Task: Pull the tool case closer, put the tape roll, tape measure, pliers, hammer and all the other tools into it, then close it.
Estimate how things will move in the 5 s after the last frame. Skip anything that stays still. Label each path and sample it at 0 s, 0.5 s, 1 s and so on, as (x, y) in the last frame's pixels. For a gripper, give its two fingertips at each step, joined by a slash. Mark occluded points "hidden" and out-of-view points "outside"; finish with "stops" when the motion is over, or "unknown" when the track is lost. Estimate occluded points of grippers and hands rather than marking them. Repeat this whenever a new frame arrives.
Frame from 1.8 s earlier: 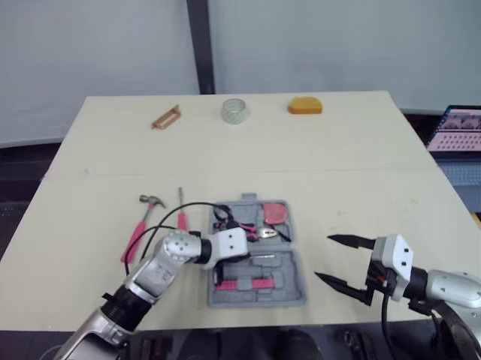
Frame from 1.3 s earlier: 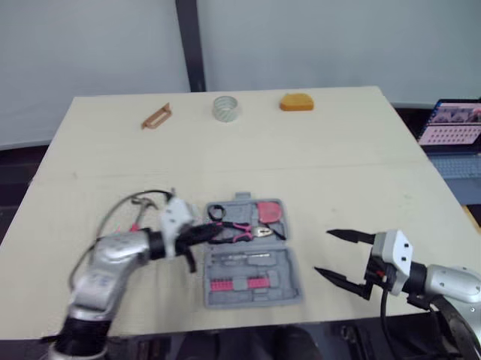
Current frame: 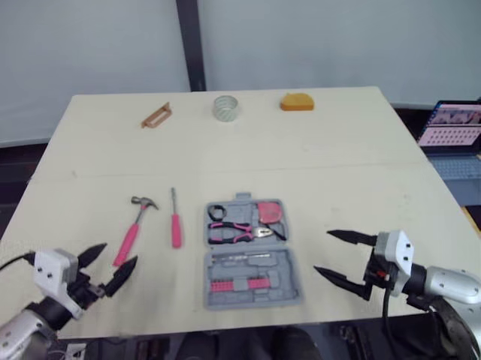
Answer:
pink-handled hammer: (134, 229) (134, 229) (132, 229) (139, 226) (144, 223) (145, 223) (143, 223) (144, 224) (157, 233) (188, 237) (219, 240)
pink-handled screwdriver: (175, 221) (177, 220) (174, 220) (181, 219) (185, 218) (186, 218) (184, 218) (182, 219) (177, 219) stops
left gripper: (107, 243)/(138, 256) (106, 212)/(138, 220) (116, 215)/(149, 222) (126, 210)/(155, 215) (134, 207)/(161, 213) (141, 205)/(166, 211) (148, 204)/(162, 208) (159, 206)/(165, 208) (186, 220)/(190, 225) (219, 233)/(222, 238) (248, 240)/(250, 245)
right gripper: (326, 232)/(313, 266) (325, 230)/(312, 265) (325, 230)/(312, 265) (330, 231)/(316, 265) (330, 230)/(316, 263) (330, 229)/(316, 263) (330, 229)/(315, 262) (326, 229)/(313, 263) (319, 235)/(310, 272) (320, 244)/(314, 283) (324, 249)/(319, 288)

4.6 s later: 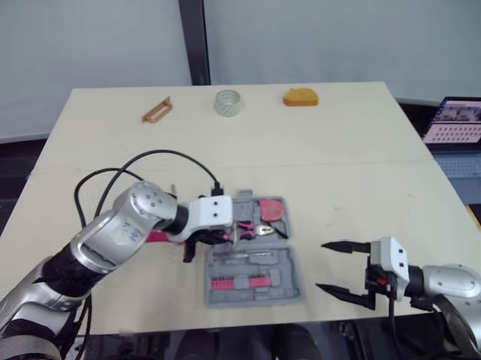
pink-handled hammer: (194, 236) (225, 241) (245, 249) (249, 254) (251, 259) (253, 263) (256, 265) stops
left gripper: (225, 235)/(228, 240) (254, 241)/(256, 247) (271, 249)/(273, 254) (275, 253)/(277, 258) (277, 257)/(279, 262) (280, 261)/(281, 266) (282, 261)/(284, 270) (284, 256)/(288, 277) (289, 235)/(297, 246) (267, 229)/(267, 232) (264, 258)/(264, 261)
right gripper: (320, 245)/(315, 284) (325, 250)/(320, 290) (339, 250)/(333, 289) (343, 251)/(337, 289) (347, 251)/(341, 289) (349, 251)/(342, 290) (349, 253)/(342, 292) (349, 253)/(341, 291) (348, 250)/(340, 288) (344, 244)/(337, 281) (345, 243)/(337, 281)

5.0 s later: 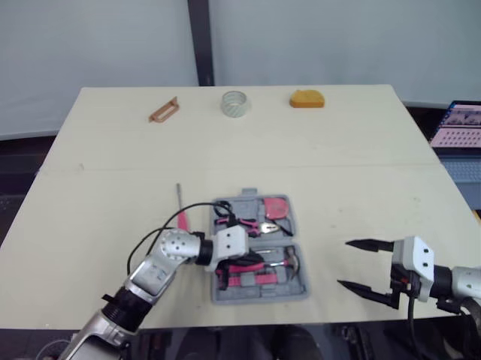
left gripper: (264, 258)/(264, 261) (260, 262)/(260, 264) (260, 263)/(260, 265) (260, 265)/(260, 267) (233, 260)/(236, 265) (188, 252)/(195, 259) (142, 277)/(162, 292) (126, 265)/(157, 276) (144, 226)/(174, 229) (160, 214)/(190, 215) (166, 214)/(195, 215)
right gripper: (345, 243)/(337, 281) (345, 245)/(337, 281) (346, 245)/(338, 281) (345, 244)/(337, 281) (341, 244)/(332, 281) (335, 243)/(325, 279) (333, 249)/(322, 284) (336, 242)/(324, 278) (337, 232)/(325, 269) stops

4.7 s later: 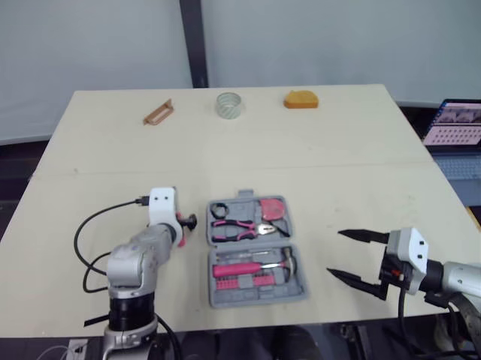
pink-handled screwdriver: (178, 220) (179, 220) (179, 220) (176, 218) (197, 231) (218, 244) (232, 259) (243, 274) (255, 290) (260, 290) (260, 290)
left gripper: (164, 214)/(194, 216) (167, 214)/(195, 214) (171, 217)/(189, 218) (171, 218)/(180, 218) (191, 230)/(197, 235) (211, 242)/(214, 251) (225, 256)/(227, 265) (237, 271)/(239, 279) (250, 286)/(251, 293) (256, 286)/(257, 293) (257, 286)/(258, 294)
right gripper: (337, 232)/(326, 268) (339, 234)/(327, 270) (339, 232)/(327, 268) (339, 230)/(326, 265) (333, 238)/(324, 276) (327, 247)/(323, 287) (325, 250)/(322, 290) (324, 251)/(322, 292) (323, 253)/(322, 293) (326, 255)/(324, 296) (327, 255)/(325, 296)

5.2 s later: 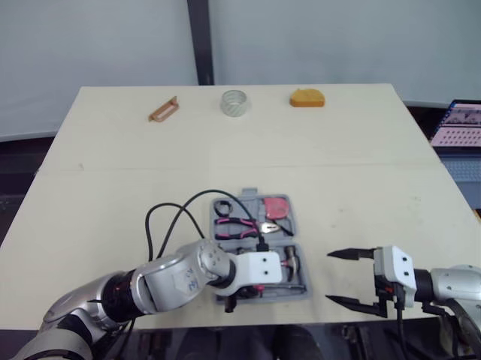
left gripper: (256, 286)/(258, 294) (258, 279)/(261, 297) (256, 280)/(256, 284) (252, 286)/(253, 290) (250, 292)/(250, 295) (251, 291)/(251, 294) (253, 291)/(253, 294) (251, 293)/(251, 296) (232, 285)/(235, 292) (175, 257)/(191, 278) (184, 254)/(194, 268)
right gripper: (327, 255)/(325, 295) (326, 253)/(325, 293) (325, 251)/(323, 292) (323, 249)/(320, 289) (321, 247)/(317, 288) (322, 248)/(317, 289) (323, 248)/(318, 289) (325, 247)/(319, 287) (324, 242)/(316, 280) (321, 238)/(309, 266) (312, 234)/(305, 251)

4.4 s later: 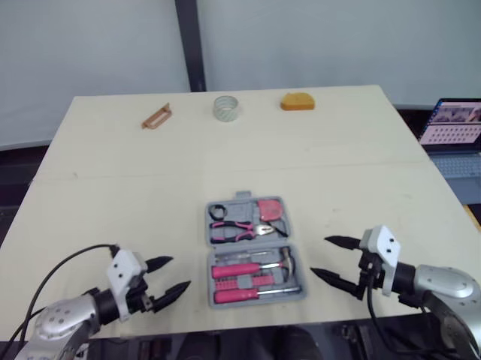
grey tool case: (253, 251) (252, 251) (252, 251) (252, 250) (253, 250) (254, 249) (254, 254) (252, 261) (252, 266) stops
pink-handled hammer: (253, 267) (253, 267) (253, 266) (253, 266) (254, 265) (255, 265) (254, 270) (252, 279) (252, 283) stops
pink-handled screwdriver: (254, 294) (254, 294) (253, 293) (254, 293) (254, 292) (255, 292) (254, 298) (252, 308) (251, 312) (251, 315) (252, 317)
clear voltage tester pen: (241, 255) (241, 255) (241, 254) (241, 254) (242, 253) (243, 253) (242, 258) (240, 266) (240, 270) stops
left gripper: (174, 257)/(191, 281) (182, 254)/(193, 270) (191, 251)/(196, 259) (200, 248)/(201, 251) (208, 245)/(209, 247) (214, 245)/(214, 247) (215, 249)/(215, 251) (213, 256)/(214, 258) (212, 259)/(213, 261) (212, 262)/(213, 264) (200, 263)/(201, 266)
right gripper: (323, 238)/(310, 268) (314, 235)/(306, 254) (305, 231)/(302, 240) (297, 231)/(297, 234) (292, 237)/(292, 239) (288, 238)/(288, 240) (287, 243)/(287, 245) (288, 251)/(288, 254) (287, 256)/(287, 258) (287, 257)/(287, 260) (295, 249)/(295, 251)

